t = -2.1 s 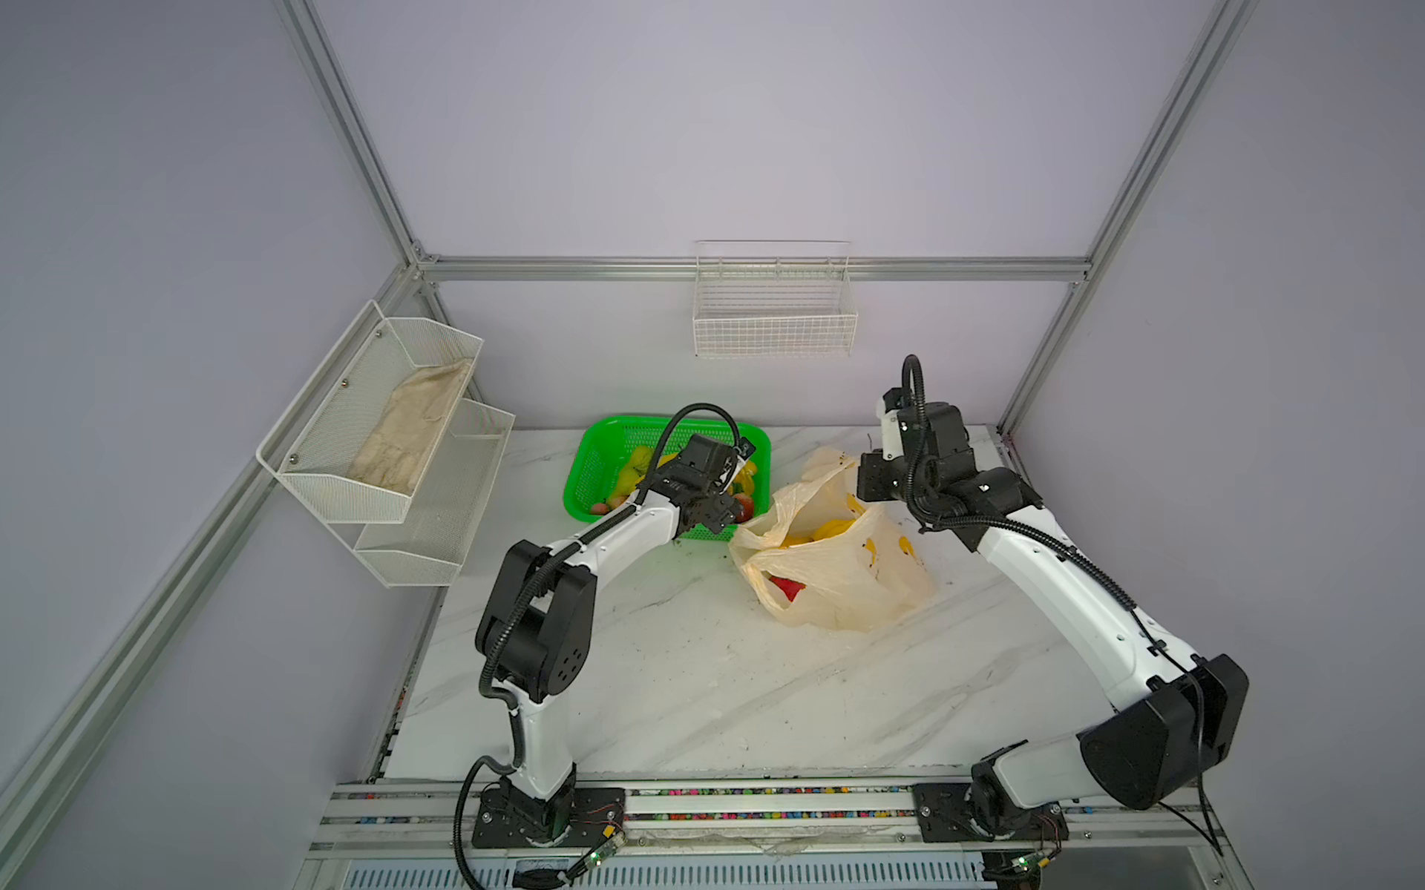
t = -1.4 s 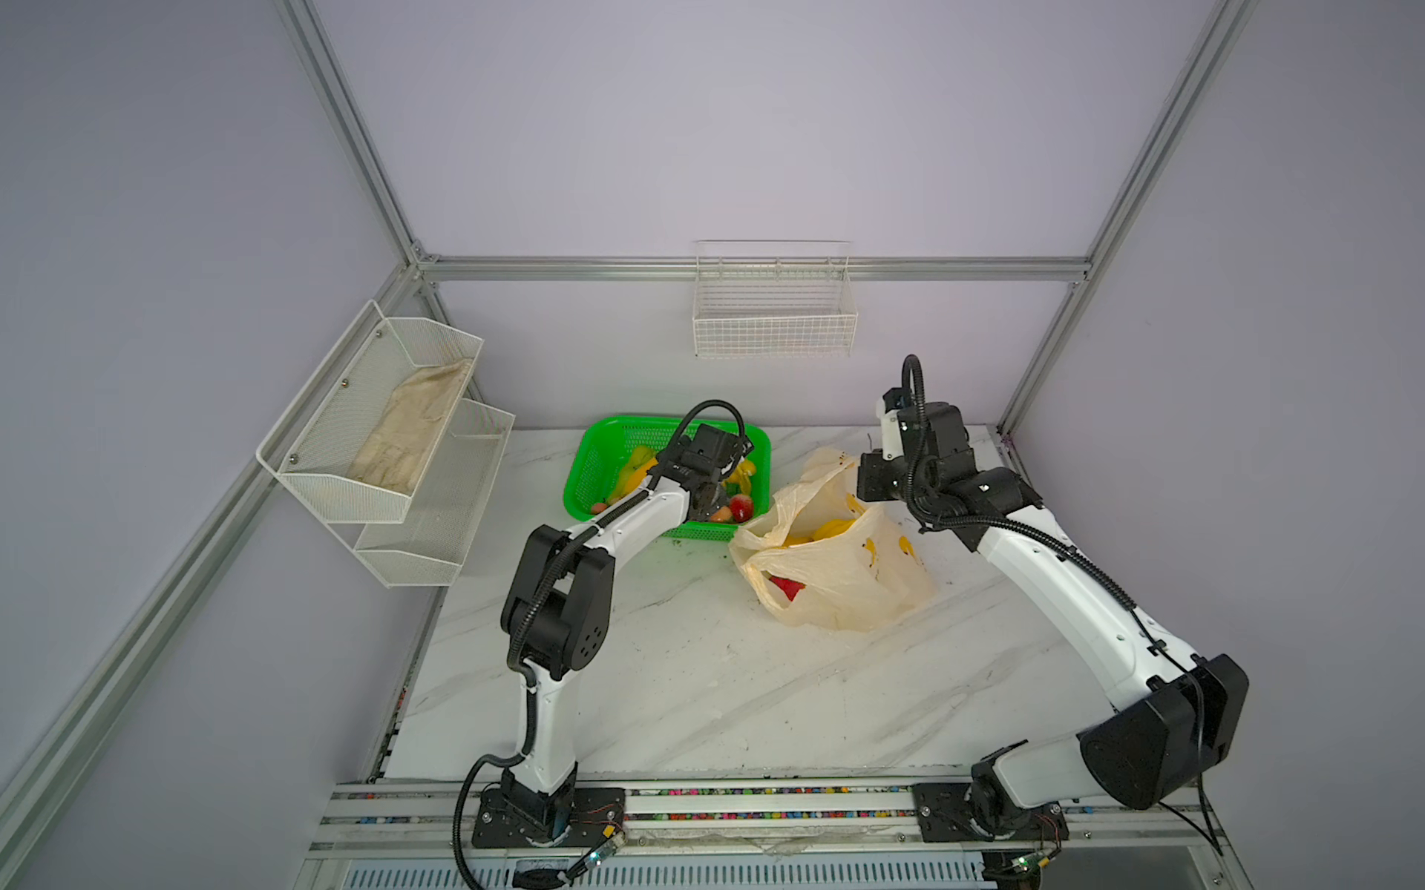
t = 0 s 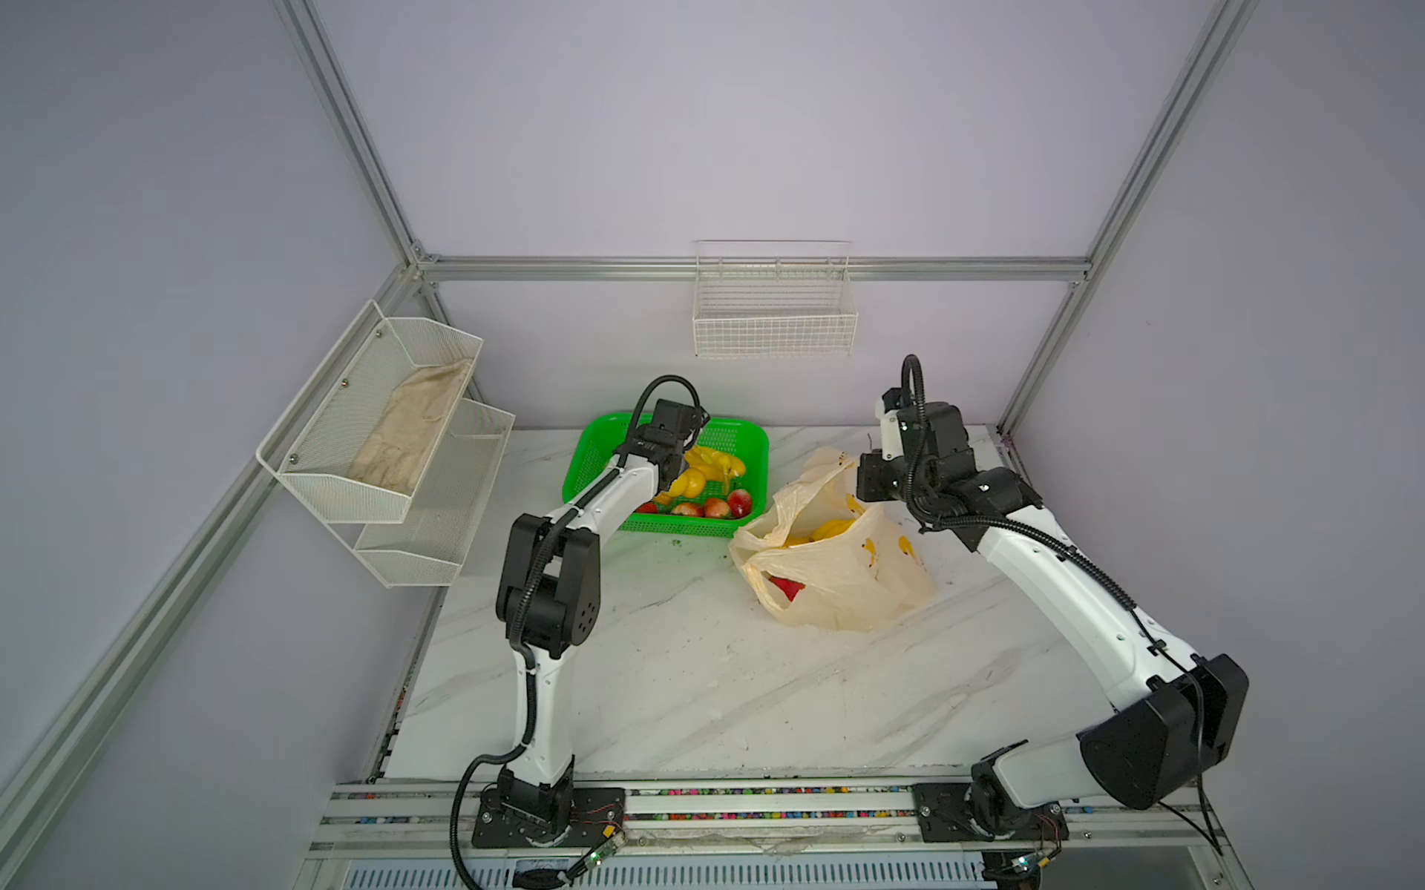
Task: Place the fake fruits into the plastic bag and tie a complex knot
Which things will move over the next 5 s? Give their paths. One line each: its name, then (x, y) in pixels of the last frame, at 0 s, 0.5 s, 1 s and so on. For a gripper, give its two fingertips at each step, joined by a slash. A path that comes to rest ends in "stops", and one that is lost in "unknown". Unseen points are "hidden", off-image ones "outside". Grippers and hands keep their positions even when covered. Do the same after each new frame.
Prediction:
beige plastic bag: (833, 552) (833, 552) (833, 552) (834, 552) (838, 552) (839, 552) (842, 551) (847, 550) (864, 552) stops
yellow banana bunch: (675, 469) (702, 420) (735, 402) (788, 493) (807, 499) (814, 504) (815, 514) (818, 522) (831, 518) (843, 519) (857, 527)
robot's left gripper: (645, 444)/(657, 456) (626, 387)/(640, 399) (671, 411)/(695, 421) (757, 477)/(773, 493) (770, 476)/(786, 492) (776, 483)/(792, 499) (782, 510)/(795, 525) (765, 525)/(779, 537) (801, 517)/(815, 528) (814, 506)/(828, 512) (838, 533)/(863, 545)

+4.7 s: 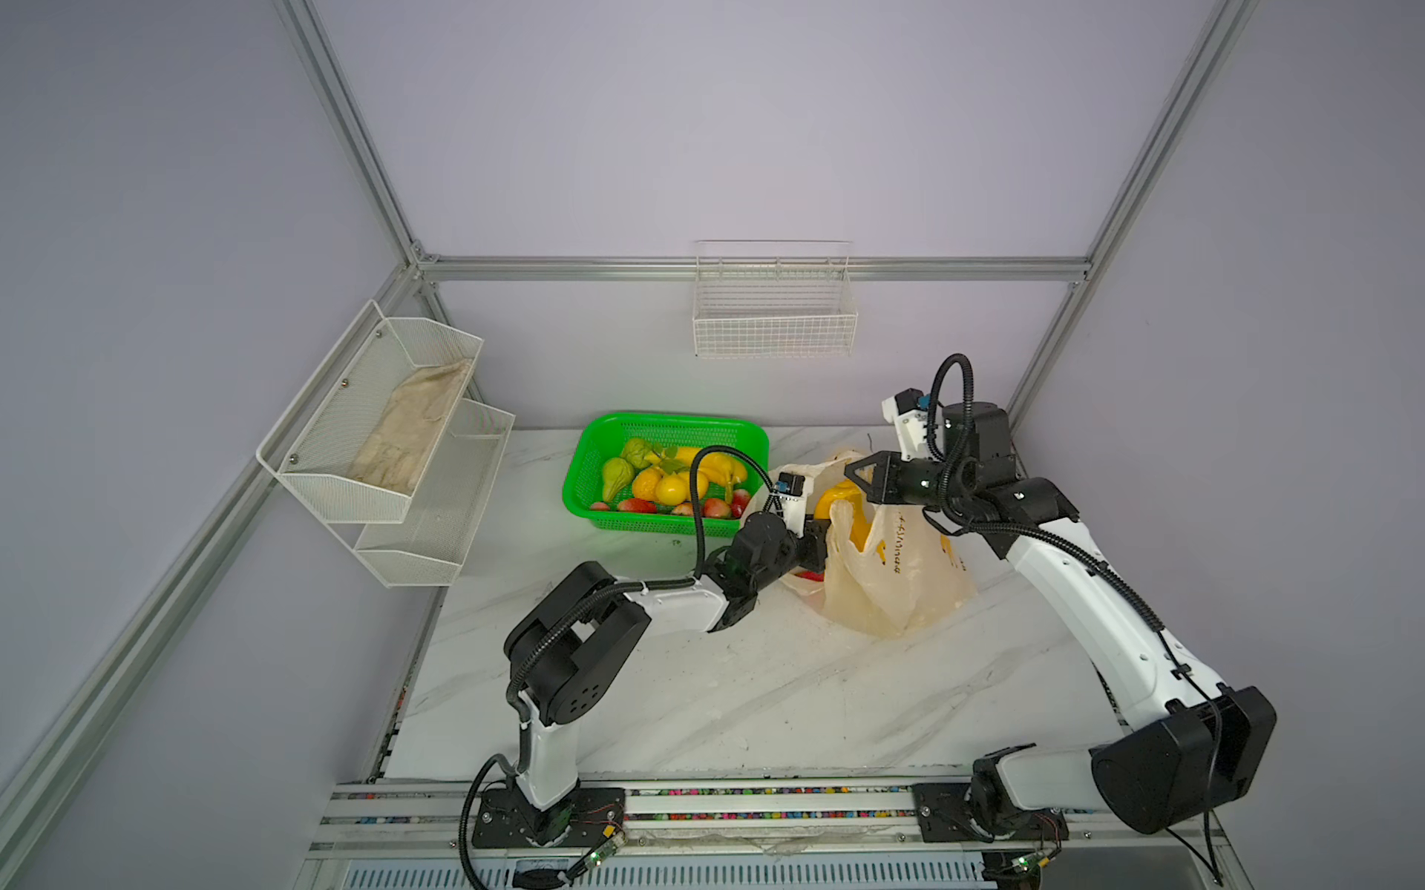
yellow lemon cluster with leaves: (684, 481) (684, 481) (684, 481) (684, 481) (684, 481) (684, 481) (684, 481) (685, 479) (699, 459) (755, 484) (837, 541)
robot's left gripper: (827, 519)/(842, 523) (835, 538)/(867, 555) (803, 515)/(839, 538) (759, 537)/(791, 576) (662, 491)/(705, 501) (645, 472)/(684, 476) (652, 491)/(689, 494) (661, 487)/(689, 490) (649, 442)/(680, 445) (750, 486)/(782, 508) (807, 536)/(833, 558)
robot's right gripper: (847, 469)/(848, 469) (854, 463)/(855, 464) (872, 462)/(873, 462) stops

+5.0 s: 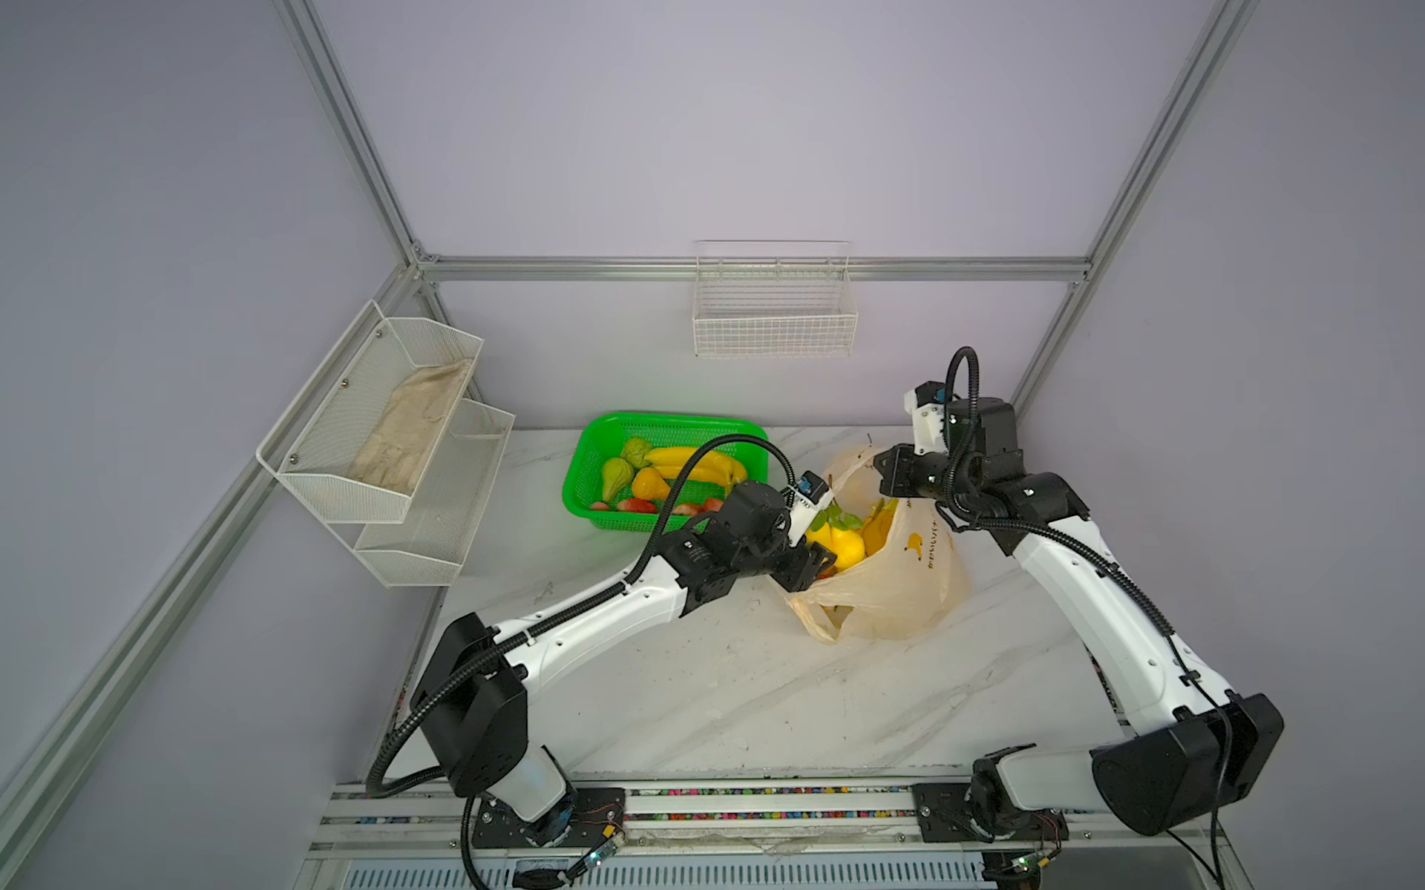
beige plastic bag: (873, 550) (877, 552) (875, 552) (877, 552) (877, 552) (877, 550) (876, 550) (875, 550) (870, 547) (844, 536) (835, 543)
yellow lemon cluster with leaves: (837, 541) (862, 540) (871, 533) (871, 526) (869, 527) (867, 531) (859, 539) (857, 541) (847, 541) (793, 541) (790, 547)
robot's left gripper: (807, 536)/(833, 558) (843, 549)/(863, 578) (860, 535)/(881, 563) (849, 522)/(875, 541) (837, 534)/(876, 559) (834, 503)/(874, 540) (790, 517)/(823, 567) (791, 524)/(829, 564) (813, 528)/(820, 535) (760, 504)/(762, 504) (749, 525)/(751, 525)
robot's right gripper: (877, 459)/(878, 459) (874, 461)/(875, 461) (872, 463)/(874, 463) (882, 456)/(883, 456) (882, 454)/(883, 454) (886, 455)/(887, 455) (886, 455)/(887, 455) (885, 455)/(886, 455) (881, 455)/(882, 455) (824, 445)/(845, 446) (865, 467)/(919, 460)

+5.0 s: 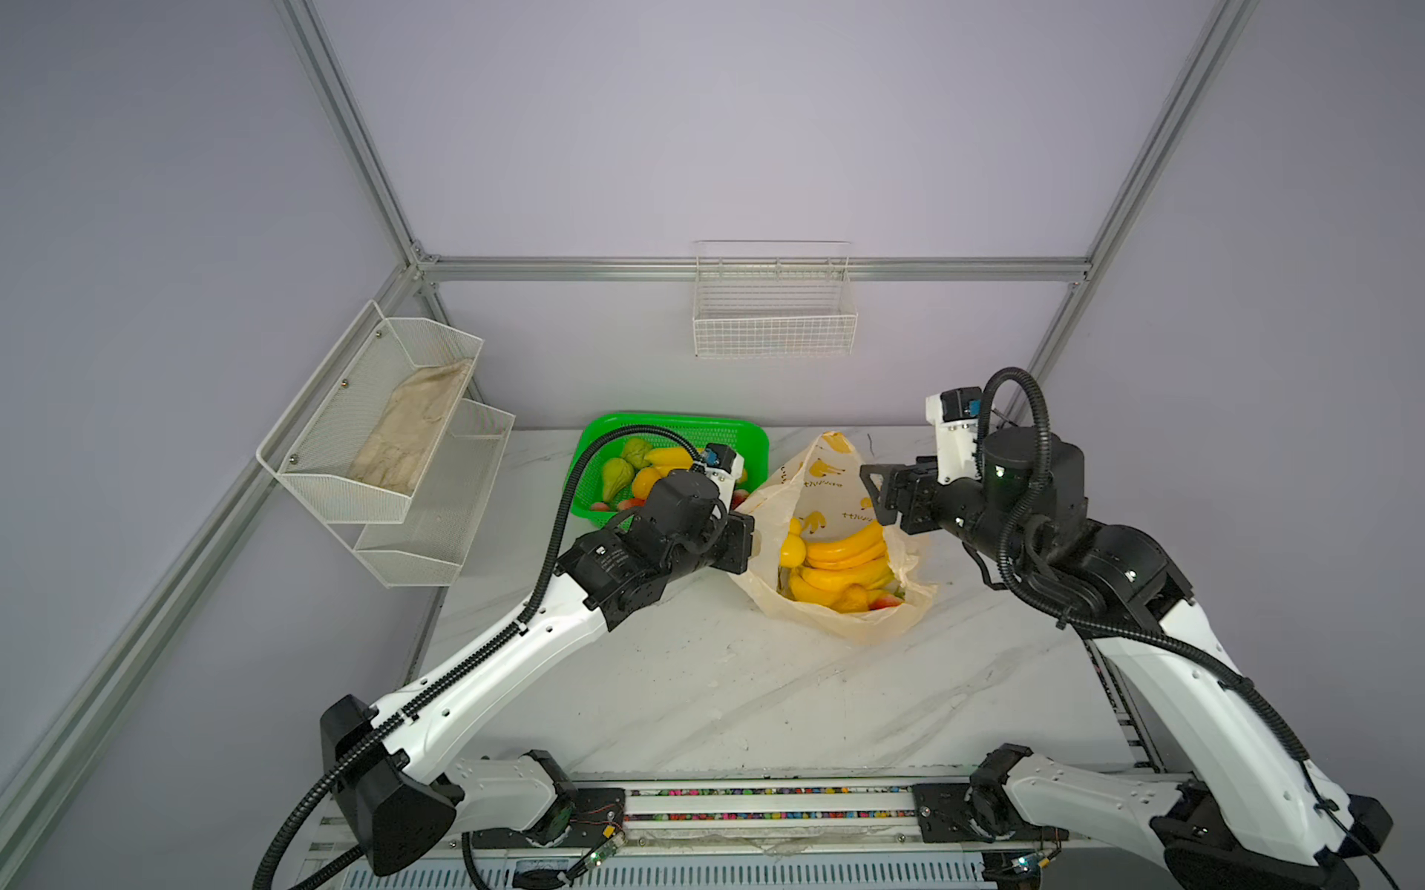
beige plastic bag: (835, 543) (835, 545) (833, 546) (826, 541) (823, 537) (806, 574) (743, 535) (760, 526) (771, 537) stops
yellow banana bunch: (844, 561) (833, 570) (830, 569) (826, 565) (830, 565) hidden (753, 541) (787, 535) hidden hidden hidden
yellow lemon cluster with leaves: (790, 547) (790, 552) hidden hidden (788, 538) hidden (681, 538) (710, 540) stops
robot's left gripper: (749, 525)/(751, 525) (757, 523)/(759, 523) (781, 510)/(783, 510) (784, 503)/(786, 503) (762, 491)/(764, 491) (678, 440)/(680, 440) (674, 469)/(676, 469) (668, 469)/(670, 469) (659, 449)/(675, 452) (636, 451)/(684, 495) (646, 470)/(671, 521)
robot's right gripper: (865, 467)/(919, 460) (884, 546)/(940, 540) (846, 564)/(897, 549) (833, 580)/(879, 562) (879, 529)/(881, 528) (920, 426)/(922, 426) (867, 449)/(869, 449) (863, 422)/(865, 422) (863, 435)/(864, 435) (851, 429)/(852, 429) (848, 424)/(849, 423)

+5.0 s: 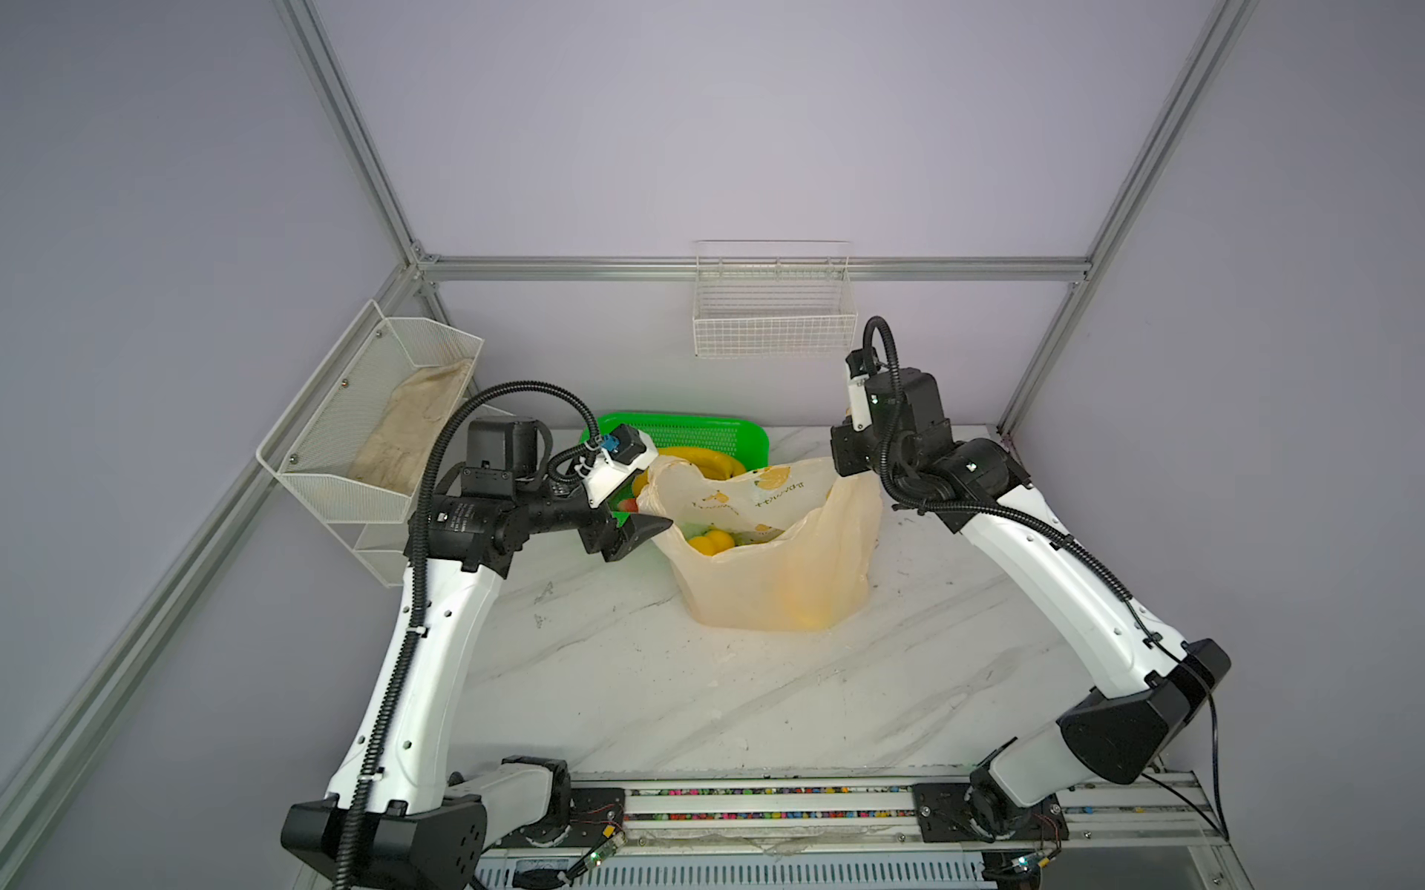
beige plastic bag: (770, 541) (766, 541) (755, 537) (746, 534) (746, 534) (737, 545) (739, 544) (741, 541) stops
robot's left gripper: (646, 470)/(671, 521) (667, 468)/(669, 472) (668, 449)/(669, 449) (670, 452)/(671, 452) (673, 453)/(674, 453) (644, 439)/(672, 458) (648, 449)/(678, 501) (682, 466)/(692, 490) (695, 449)/(696, 450) stops
robot's right gripper: (848, 424)/(849, 423) (854, 422)/(855, 421) (786, 404)/(848, 373) (680, 524)/(709, 467) (660, 510)/(680, 472) (674, 510)/(675, 510) (676, 517)/(676, 515) (678, 517)/(679, 516) (677, 512)/(699, 481) (638, 517)/(685, 486) (650, 500)/(677, 489)

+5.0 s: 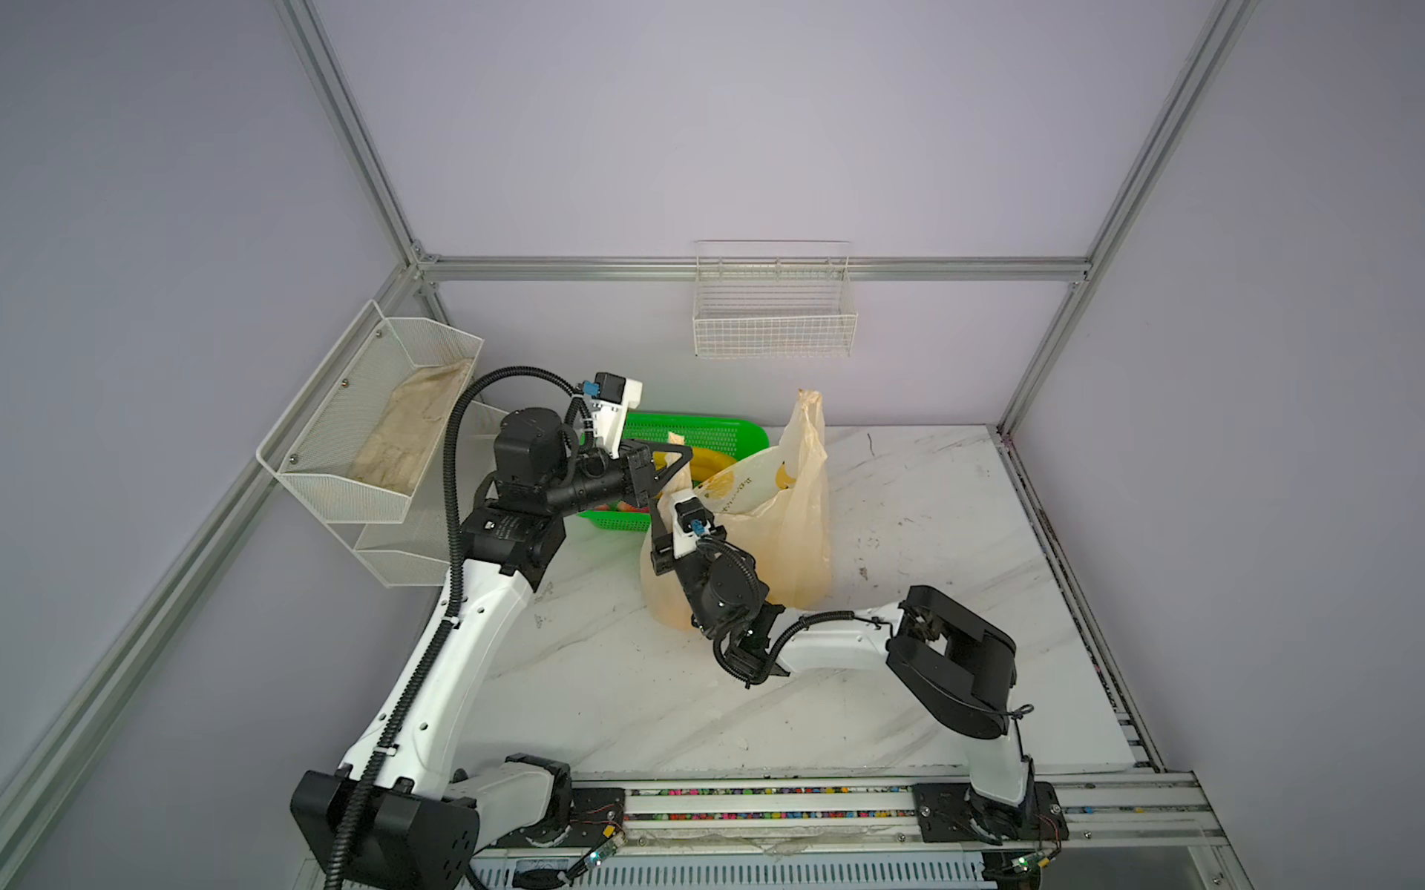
robot's right gripper: (650, 500)/(677, 489) (689, 536)/(690, 536) (658, 526)/(710, 494) (651, 514)/(666, 497) (676, 551)/(710, 511) (728, 476)/(776, 437) (660, 534)/(701, 498) (634, 511)/(689, 500) (662, 494)/(675, 493) (651, 525)/(699, 513) (725, 472)/(785, 439)

